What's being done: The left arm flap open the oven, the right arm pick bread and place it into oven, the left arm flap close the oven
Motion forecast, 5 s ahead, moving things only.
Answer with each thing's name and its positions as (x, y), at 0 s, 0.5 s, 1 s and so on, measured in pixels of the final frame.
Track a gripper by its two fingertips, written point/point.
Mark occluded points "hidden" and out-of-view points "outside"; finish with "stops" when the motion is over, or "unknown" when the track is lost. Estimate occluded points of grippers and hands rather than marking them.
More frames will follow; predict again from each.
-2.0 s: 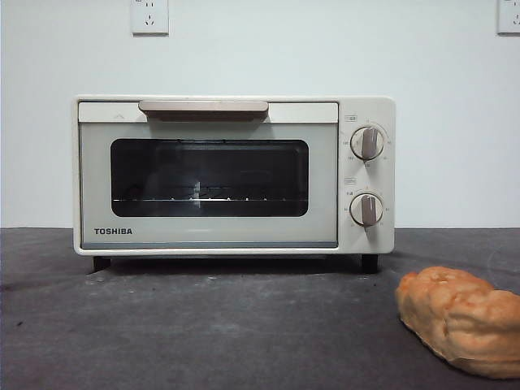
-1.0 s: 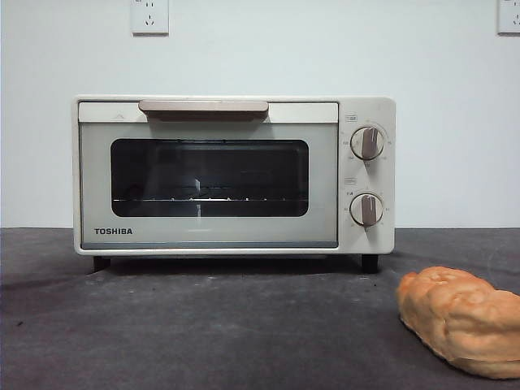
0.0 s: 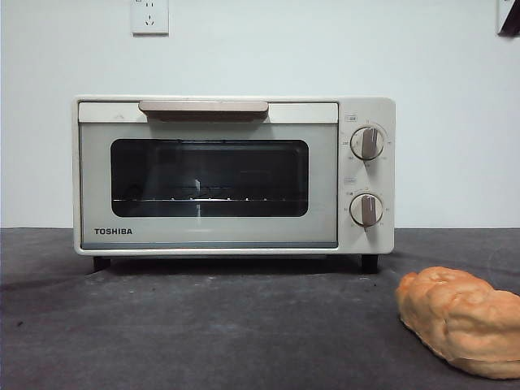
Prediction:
golden bread loaf: (466, 323) (466, 323) (466, 321) (449, 257) (440, 120) (464, 63) (476, 49) (478, 50) (478, 50) (460, 61) (317, 103)
oven door with glass window: (209, 175) (209, 175) (209, 175) (209, 175) (209, 175) (209, 175) (208, 175) (201, 183) (197, 260) (197, 273) (197, 273)
left gripper: outside outside outside outside (102, 31)/(107, 24) (178, 82)/(183, 76) (199, 109)/(206, 104) (223, 129)/(230, 123) (212, 168)/(222, 163) (156, 85)/(165, 79) (45, 49)/(51, 43)
right gripper: (503, 35)/(518, 57) (441, 235)/(518, 262) (399, 305)/(482, 304) (404, 241)/(462, 237) (398, 107)/(456, 104) (425, 51)/(488, 47) (442, 39)/(506, 35) (444, 41)/(508, 37) (444, 41)/(508, 37) (422, 48)/(485, 44) (285, 87)/(343, 93)

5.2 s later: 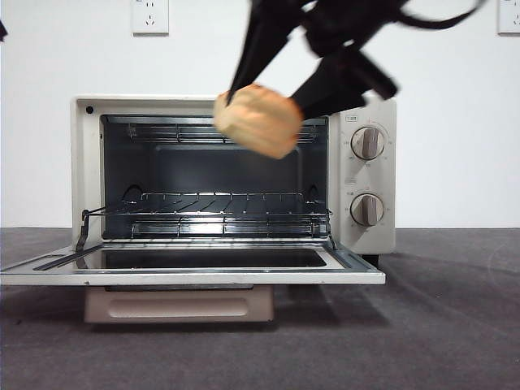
golden bread loaf: (258, 121) (223, 164) (230, 177) (232, 189) stops
left gripper: (2, 41)/(6, 34) outside outside outside outside outside outside outside (0, 48)/(3, 43) (1, 145)/(5, 139) (3, 213)/(7, 207)
right gripper: (227, 104)/(284, 114) (206, 146)/(248, 158) (211, 161)/(255, 172) (203, 166)/(266, 182) (199, 122)/(269, 144) (236, 22)/(312, 56) (293, 4)/(357, 37) (351, 0)/(400, 30) (354, 0)/(400, 19) (357, 0)/(404, 24) (357, 0)/(405, 24)

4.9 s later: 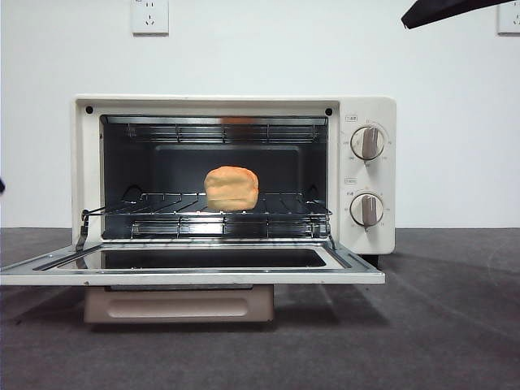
golden bread loaf: (232, 189) (232, 189) (232, 189) (233, 188) (237, 176) (238, 173) (239, 179) stops
oven door with glass window: (197, 273) (197, 273) (197, 273) (197, 268) (201, 213) (206, 177) (209, 175) stops
left gripper: (1, 193)/(4, 188) (8, 262)/(13, 255) (22, 295)/(30, 288) (35, 299)/(42, 290) (63, 253)/(69, 245) (75, 191)/(80, 183) (78, 108)/(81, 101) (59, 70)/(63, 62) outside outside outside

